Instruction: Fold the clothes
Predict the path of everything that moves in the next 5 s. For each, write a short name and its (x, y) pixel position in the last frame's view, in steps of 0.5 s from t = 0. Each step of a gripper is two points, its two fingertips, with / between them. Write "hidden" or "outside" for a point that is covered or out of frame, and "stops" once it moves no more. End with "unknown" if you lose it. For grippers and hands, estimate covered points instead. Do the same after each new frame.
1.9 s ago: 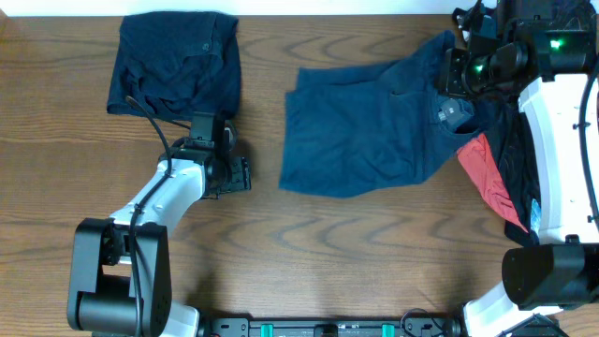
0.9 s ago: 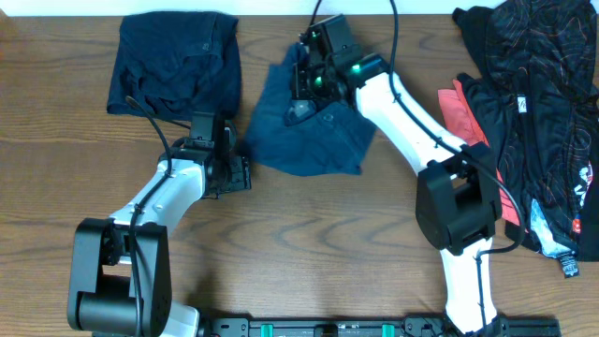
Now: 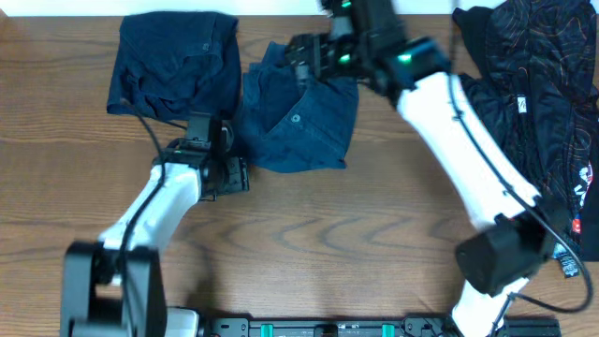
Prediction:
dark blue shorts: (296, 112) (295, 112) (294, 112) (293, 112) (299, 123) (313, 142) (317, 142) (317, 142) (318, 142) (327, 142) (308, 130)
robot's left gripper: (214, 179)/(243, 176) (191, 150)/(225, 147) (189, 151)/(223, 148) (197, 151)/(229, 148) (174, 152)/(213, 144) (184, 152)/(222, 145) (209, 154)/(244, 150) (244, 151)/(277, 152) (269, 146)/(299, 152) (294, 149)/(314, 156) (325, 142)/(325, 142)
robot's right gripper: (291, 54)/(334, 50) (306, 93)/(306, 93) (265, 125)/(265, 125) (284, 99)/(311, 97) (283, 134)/(310, 131) (305, 168)/(337, 163) (324, 107)/(365, 100) (366, 93)/(408, 92) (367, 97)/(408, 95) (367, 97)/(408, 96) (378, 101)/(419, 101)

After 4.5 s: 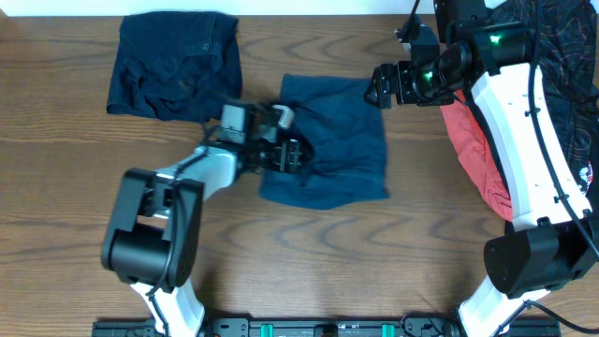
dark blue shorts: (327, 142) (308, 130) (288, 117) (280, 104) (281, 111) (278, 129) (273, 145) (273, 145) (273, 145) (276, 141) (277, 134)
robot's left gripper: (294, 149)/(314, 156) (325, 142)/(325, 142) (302, 87)/(302, 87) (282, 66)/(282, 66) (287, 66)/(288, 65) (279, 108)/(280, 109) (221, 120)/(263, 124) (193, 141)/(236, 134) (199, 152)/(237, 142) (209, 141)/(245, 131) (232, 121)/(246, 118)
robot's right gripper: (367, 97)/(408, 96) (378, 101)/(419, 101) (379, 100)/(418, 100) (375, 117)/(412, 118) (373, 122)/(410, 124) stops

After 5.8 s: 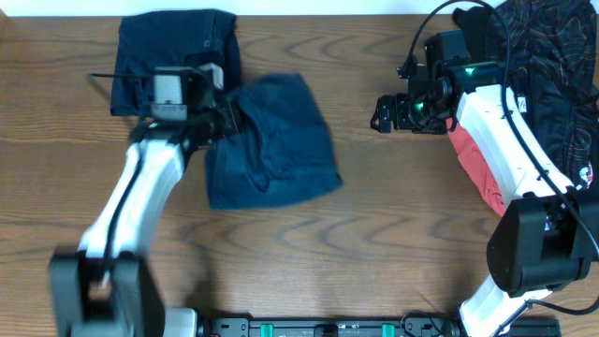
dark blue shorts: (271, 145) (227, 73) (181, 51) (177, 56) (172, 61) (169, 69) (172, 76) stops
robot's left gripper: (239, 110)/(240, 109) (208, 36)/(209, 36) (143, 9)/(143, 8) (137, 22)/(137, 21) (131, 54)/(137, 33) (102, 24)/(128, 6) (136, 5)/(182, 3) (161, 47)/(199, 47) (154, 39)/(195, 39) outside outside
robot's right gripper: (373, 123)/(410, 125) (373, 125)/(410, 127) (374, 130)/(411, 133) (374, 132)/(411, 134) (373, 131)/(411, 133) (371, 128)/(409, 130) (371, 127)/(409, 130) (371, 128)/(409, 130) (370, 117)/(409, 119) (400, 93)/(449, 80) (422, 113)/(478, 93)

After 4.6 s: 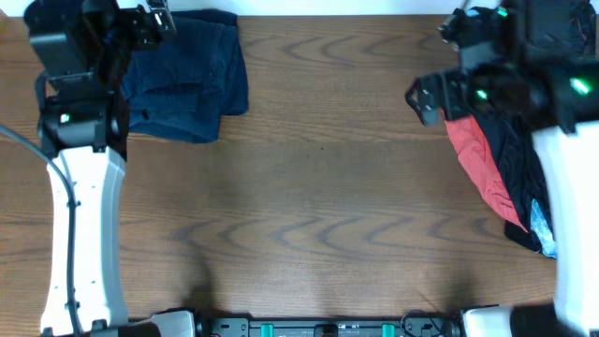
robot's left gripper: outside (102, 1)/outside (123, 47)/(177, 43) (130, 70)/(183, 64) (131, 73)/(184, 67) (131, 73)/(184, 67) (131, 73)/(184, 67) (134, 90)/(189, 87) (162, 155)/(215, 161) (172, 177)/(224, 185) (175, 178)/(226, 187)
robot's right gripper: (409, 99)/(461, 83) (422, 117)/(478, 97) (416, 85)/(474, 60) (415, 179)/(467, 159) (410, 199)/(459, 182) (415, 196)/(466, 181) stops

